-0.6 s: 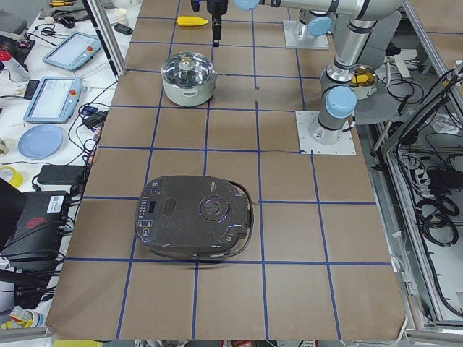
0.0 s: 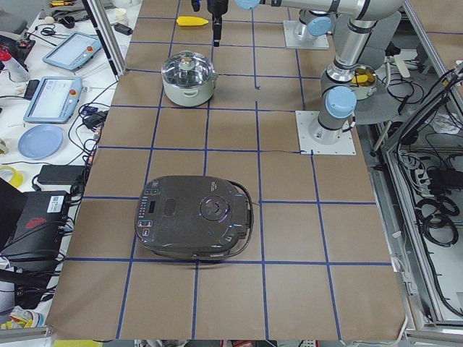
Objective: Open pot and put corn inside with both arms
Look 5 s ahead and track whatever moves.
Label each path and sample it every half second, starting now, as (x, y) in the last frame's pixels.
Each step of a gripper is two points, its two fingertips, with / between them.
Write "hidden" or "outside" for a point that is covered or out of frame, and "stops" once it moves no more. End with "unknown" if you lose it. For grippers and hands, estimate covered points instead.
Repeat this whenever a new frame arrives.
glass pot lid: (187, 69) (187, 69) (187, 69) (187, 69) (187, 69) (187, 69) (187, 69) (187, 70) (188, 88) (189, 106) (190, 124)
yellow corn cob: (192, 21) (192, 21) (192, 21) hidden hidden hidden hidden hidden hidden hidden (182, 9)
left gripper: outside outside outside outside outside (186, 22)/(186, 16) (188, 24)/(188, 19) (188, 23)/(188, 19) (185, 20)/(185, 16) (182, 16)/(182, 12) (179, 13)/(179, 9)
right gripper: (216, 47)/(216, 40) (214, 50)/(214, 43) (212, 53)/(212, 46) (202, 58)/(203, 51) (190, 63)/(190, 56) (181, 67)/(182, 59) (183, 66)/(184, 60) (184, 67)/(184, 62) (184, 85)/(184, 81) (184, 104)/(184, 99) (184, 122)/(184, 117)

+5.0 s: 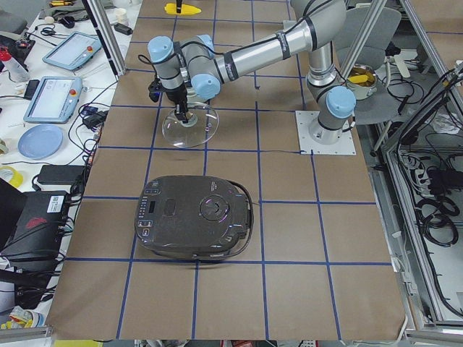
glass pot lid: (190, 124) (193, 133) (195, 142) (197, 146) stops
yellow corn cob: (182, 9) (185, 26) (189, 43) (189, 57) (188, 67) (186, 77) stops
left gripper: (179, 13)/(179, 9) (181, 30)/(181, 25) (183, 47)/(183, 42) (185, 56)/(185, 50) (185, 58)/(185, 51) (186, 59)/(186, 52) outside outside outside outside outside
right gripper: (184, 122)/(184, 117) (187, 131)/(188, 126) (191, 140)/(191, 134) (194, 127)/(194, 122) (196, 94)/(196, 88) (198, 61)/(198, 54) (201, 49)/(201, 43) (205, 47)/(205, 40) (208, 45)/(208, 38) stops

